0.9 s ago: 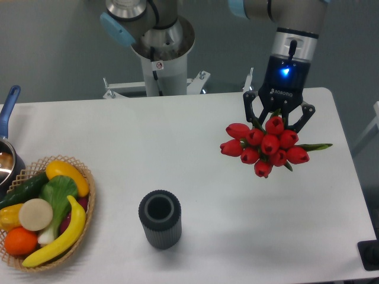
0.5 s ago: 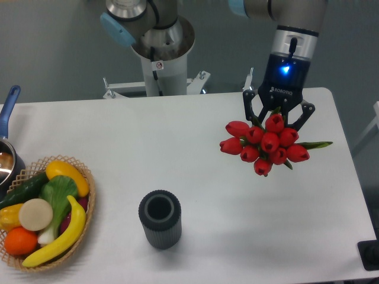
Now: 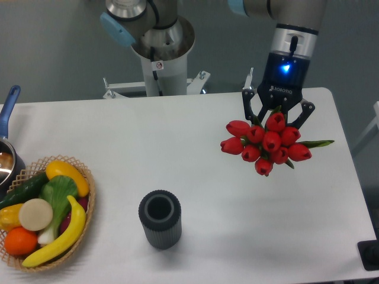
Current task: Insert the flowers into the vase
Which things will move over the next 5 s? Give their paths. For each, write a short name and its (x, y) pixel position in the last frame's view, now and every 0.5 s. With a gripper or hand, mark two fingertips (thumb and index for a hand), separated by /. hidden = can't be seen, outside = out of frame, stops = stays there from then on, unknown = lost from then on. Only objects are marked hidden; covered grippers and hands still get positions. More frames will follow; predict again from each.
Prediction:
red tulip bouquet: (269, 143) (243, 138) (218, 132) (188, 125) (155, 140) (134, 161) (130, 170) (139, 177) (149, 185) (155, 193) (160, 201)
gripper: (275, 147)/(254, 142) (269, 150)/(247, 144) (225, 154)/(204, 143) (194, 146)/(174, 132) (163, 164)/(145, 146) (143, 191)/(128, 171) (137, 197)/(123, 177) (143, 197)/(128, 177) (153, 201)/(138, 182) (162, 209)/(147, 191) (163, 214)/(149, 196)

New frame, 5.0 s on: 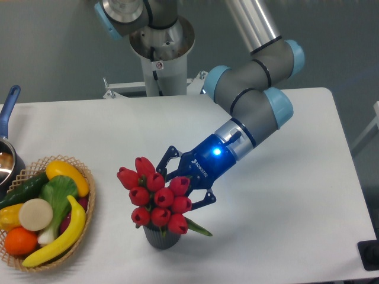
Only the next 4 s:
red tulip bouquet: (160, 201) (163, 202) (165, 202) (166, 203) (160, 202) (151, 201) (150, 201) (148, 193) (147, 180)
dark ribbed vase: (160, 220) (160, 220) (160, 220) (160, 220) (161, 220) (162, 220) (162, 220) (158, 213) (156, 202)
human hand: outside outside (164, 283)/(173, 280) (167, 281)/(177, 263) (167, 275)/(176, 256) (164, 268)/(170, 258) (157, 271)/(181, 243) (149, 243)/(179, 219) (149, 231)/(179, 207)
gripper: (163, 214)/(149, 196) (162, 214)/(148, 197) (167, 215)/(153, 197) (169, 216)/(153, 196) (179, 218)/(153, 186) (191, 208)/(163, 180) (222, 191)/(189, 170) (302, 134)/(261, 127) (316, 90)/(276, 86)

